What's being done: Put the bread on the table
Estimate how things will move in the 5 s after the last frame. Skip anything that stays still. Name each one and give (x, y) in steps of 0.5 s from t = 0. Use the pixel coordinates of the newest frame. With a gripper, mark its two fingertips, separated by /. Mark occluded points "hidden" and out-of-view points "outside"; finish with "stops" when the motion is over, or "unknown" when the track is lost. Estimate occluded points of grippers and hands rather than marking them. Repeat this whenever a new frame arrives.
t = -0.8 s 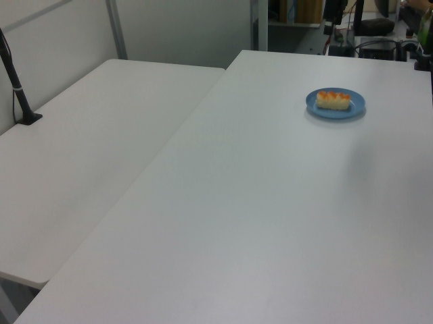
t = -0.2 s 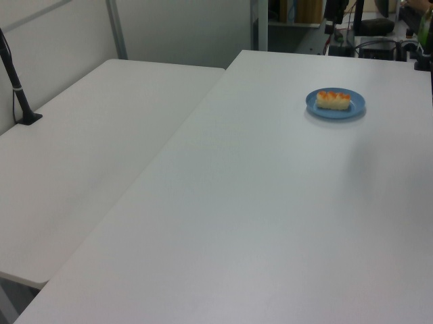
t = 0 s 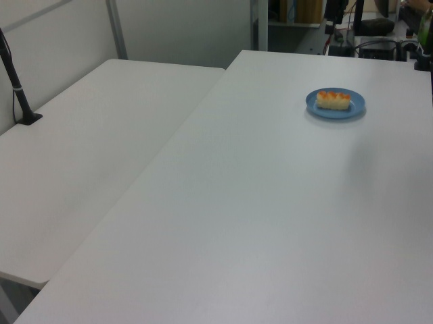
yellow bread loaf with orange top: (334, 101) (334, 101) (334, 101) (334, 101) (334, 101) (334, 101) (333, 101) (317, 90) (296, 86) (276, 114) (273, 120)
gripper: (337, 25)/(329, 35) (337, 25)/(329, 35) (342, 27)/(334, 38) (348, 39)/(341, 51) (341, 68)/(332, 81) (335, 82)/(326, 95) (333, 96)/(327, 108) (327, 86)/(324, 92) (294, 85)/(290, 90) (276, 114)/(270, 119) (277, 110)/(266, 119)

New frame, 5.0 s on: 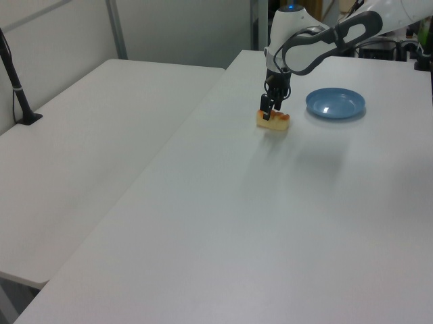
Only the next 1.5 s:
gripper: (276, 111)/(266, 120) (283, 90)/(267, 100) (339, 25)/(322, 35) (348, 17)/(337, 28)

